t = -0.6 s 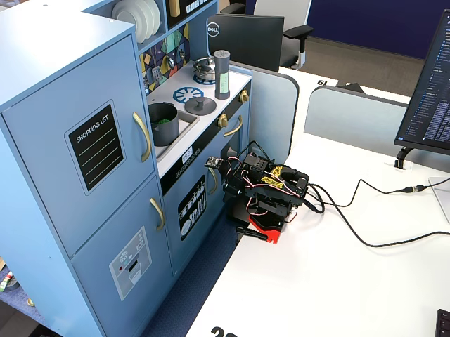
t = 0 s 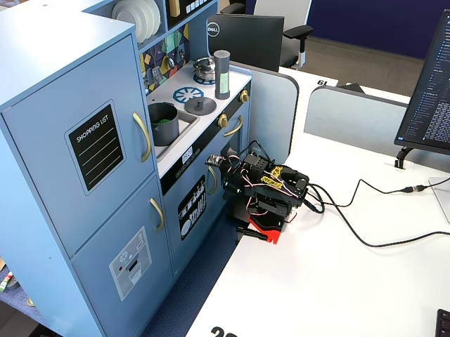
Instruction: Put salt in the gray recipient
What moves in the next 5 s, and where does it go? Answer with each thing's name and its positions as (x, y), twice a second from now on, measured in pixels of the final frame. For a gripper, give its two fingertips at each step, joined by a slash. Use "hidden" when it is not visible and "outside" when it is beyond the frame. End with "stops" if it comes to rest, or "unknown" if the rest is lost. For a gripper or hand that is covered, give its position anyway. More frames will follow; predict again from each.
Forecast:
gray cylindrical salt shaker: (222, 75) (222, 75) (222, 75) (222, 75) (222, 75) (220, 74) (213, 68) (195, 69) (167, 91) (165, 102) (164, 102)
black robot gripper: (224, 197)/(226, 200) (219, 157)/(228, 160) (215, 117)/(230, 119) (210, 91)/(230, 92) (206, 82)/(228, 82) (203, 72)/(225, 72) (201, 61)/(218, 66) (186, 59)/(197, 73) (157, 77)/(160, 100) (157, 88)/(155, 108) (155, 86)/(153, 107)

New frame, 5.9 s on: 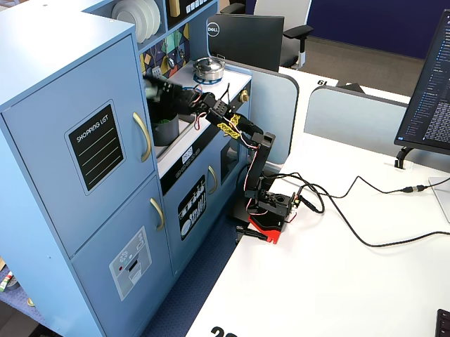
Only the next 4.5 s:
gray cylindrical salt shaker: (162, 95) (195, 49) (222, 65) (221, 70) (221, 74) stops
black robot gripper: (150, 79)/(152, 100) (186, 39)/(200, 51) (211, 59)/(227, 61) (209, 65)/(226, 66) (210, 69)/(226, 70) (211, 75)/(229, 74) (216, 89)/(233, 82) (220, 120)/(233, 114) (223, 162)/(230, 161) (225, 197)/(228, 199)

